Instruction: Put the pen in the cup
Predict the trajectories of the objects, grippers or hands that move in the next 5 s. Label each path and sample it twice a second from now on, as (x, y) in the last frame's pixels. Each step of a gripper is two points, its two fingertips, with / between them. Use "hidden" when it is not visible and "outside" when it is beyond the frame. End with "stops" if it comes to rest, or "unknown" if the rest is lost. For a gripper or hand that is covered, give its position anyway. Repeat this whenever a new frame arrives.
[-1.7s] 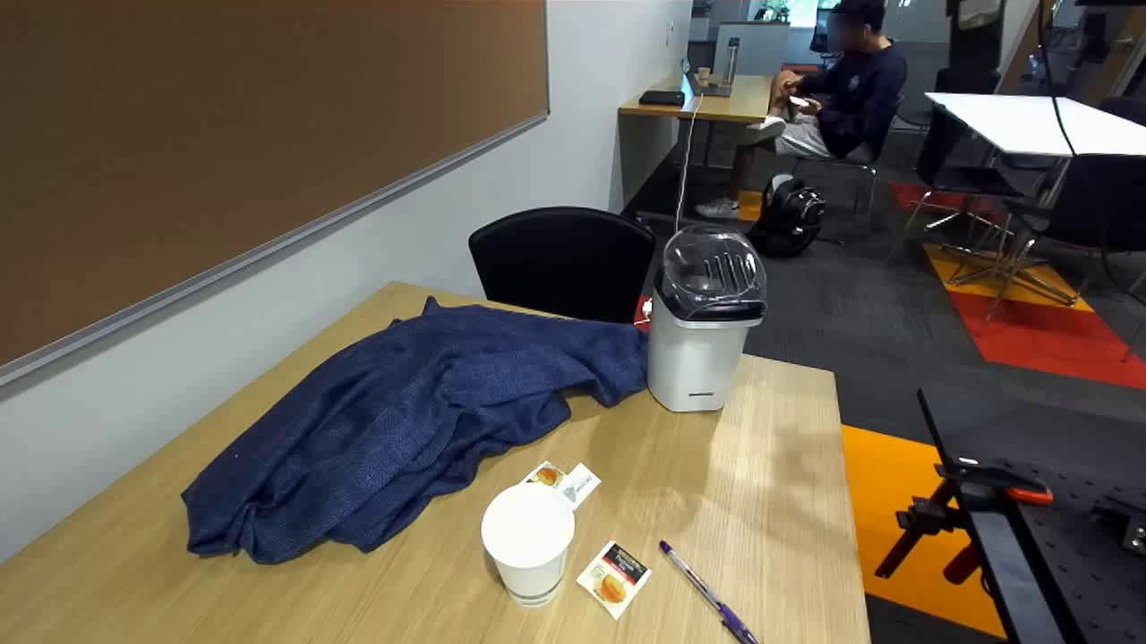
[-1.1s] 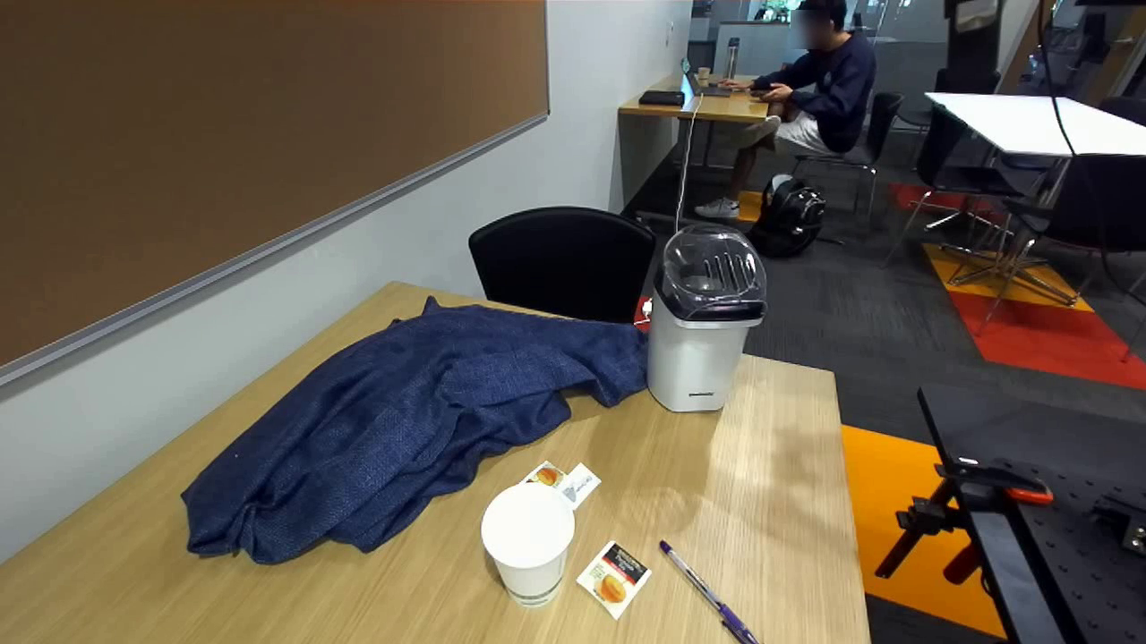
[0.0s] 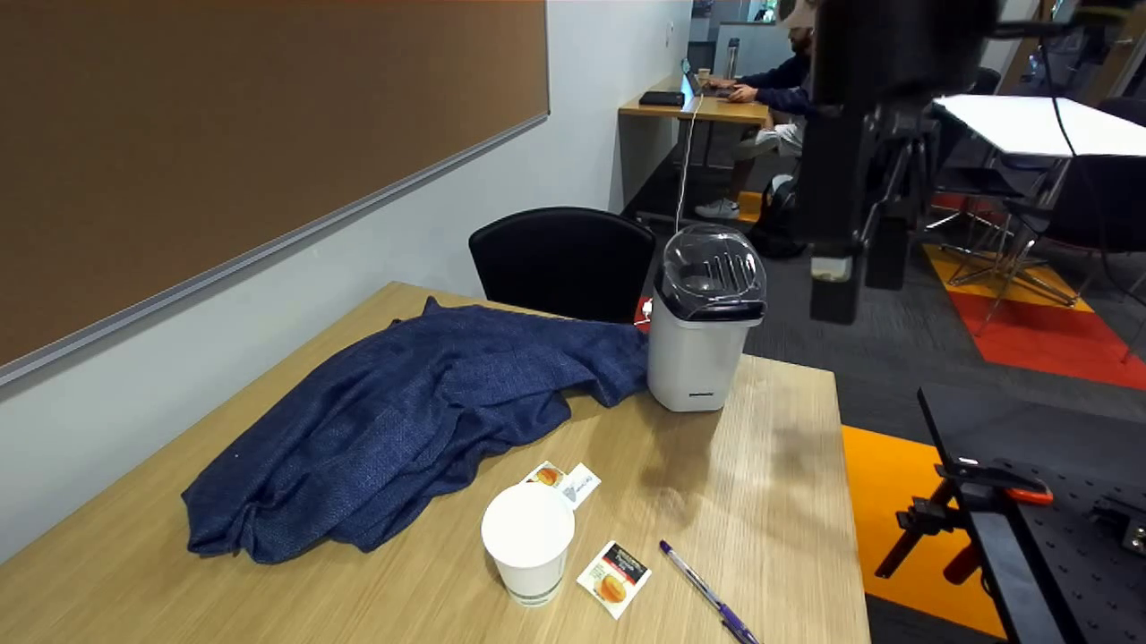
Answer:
gripper: (874, 286)/(830, 316) (790, 388)/(722, 423) (764, 439)/(695, 479) (758, 455)/(694, 500) (752, 450)/(688, 494) (758, 487)/(696, 534) (777, 522)/(713, 567) (740, 528)/(681, 570) (707, 541)/(663, 574) (698, 559)/(661, 586) (687, 569)/(676, 578)

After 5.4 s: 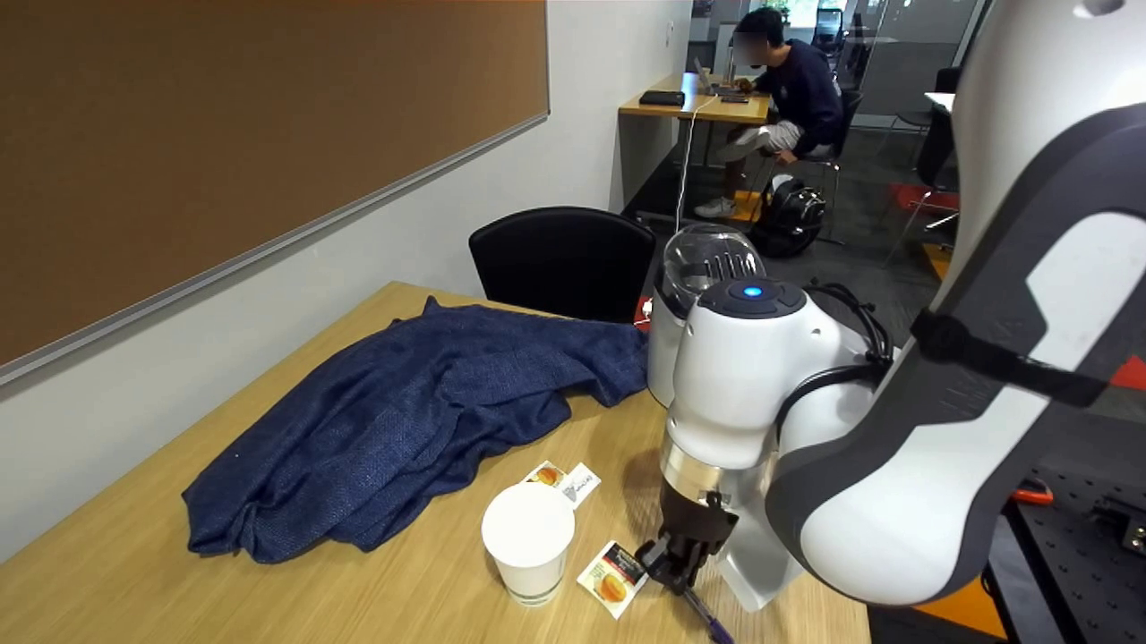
purple pen: (691, 596) (692, 567) (684, 458) (698, 400) (713, 342) (701, 334) (689, 326) (655, 329) (584, 351) (575, 289) (614, 283)
gripper: (682, 576)/(675, 580) (664, 528)/(658, 533) (657, 431)/(652, 436) (657, 360)/(652, 367) (671, 322)/(668, 329) (661, 304)/(659, 311) (650, 311)/(650, 318) (616, 299)/(615, 306) (552, 333)/(554, 342) (545, 275)/(550, 282) (595, 272)/(603, 279)

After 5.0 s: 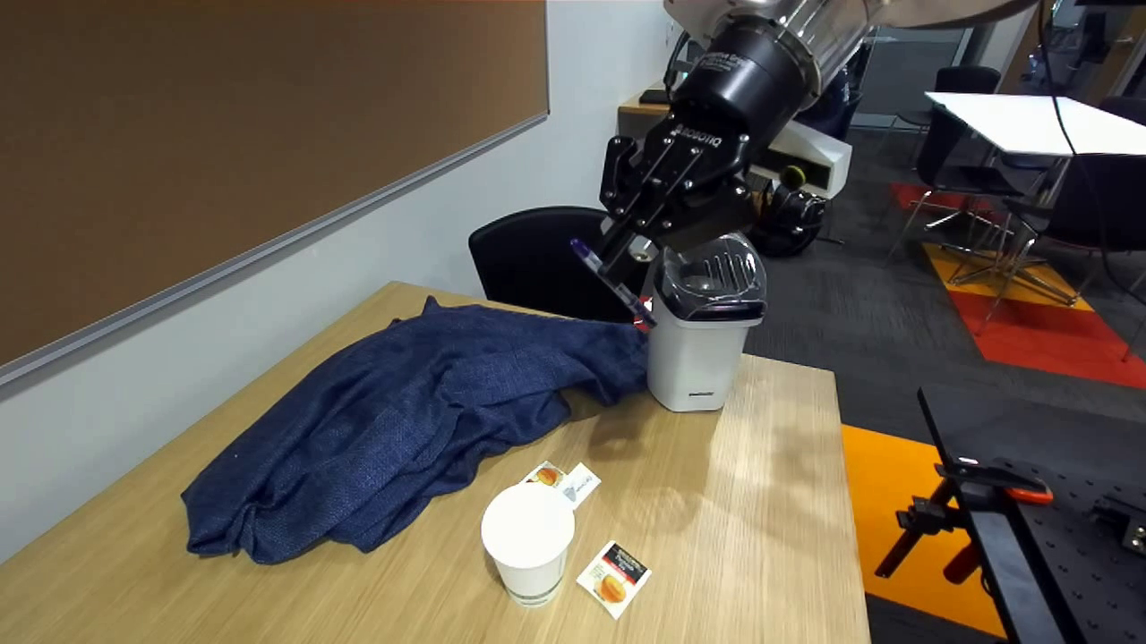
purple pen: (614, 283) (622, 334) (618, 370) (614, 396) (601, 415) (588, 434) (569, 460) (552, 482) (537, 495) (524, 498) (521, 510)
gripper: (595, 272)/(603, 279) (606, 325)/(616, 331) (595, 363)/(607, 369) (607, 396)/(622, 402) (612, 413)/(627, 419) (587, 422)/(602, 428) (555, 454)/(568, 460) (541, 475)/(554, 481) (525, 492)/(536, 497) (513, 492)/(524, 497) (510, 506)/(520, 511)

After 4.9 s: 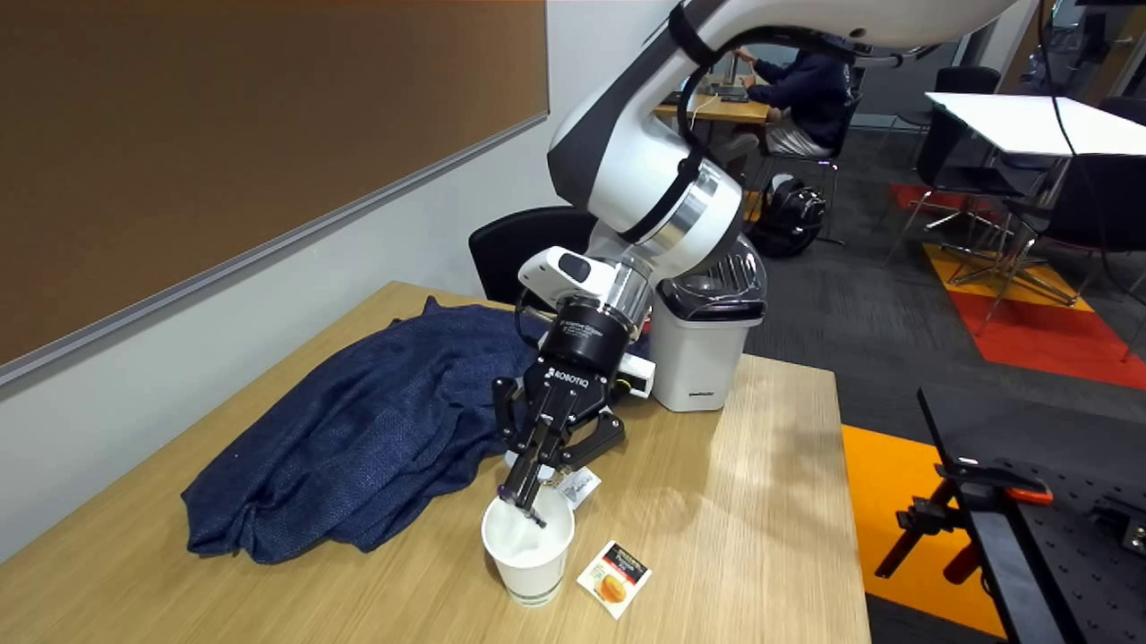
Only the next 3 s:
purple pen: (521, 508) (521, 520) (521, 529) (526, 556) stops
gripper: (511, 504)/(521, 509) (510, 519)/(520, 523) (509, 525)/(519, 530) (489, 510)/(538, 533) (464, 481)/(550, 520) (460, 421)/(562, 468) (459, 310)/(606, 381)

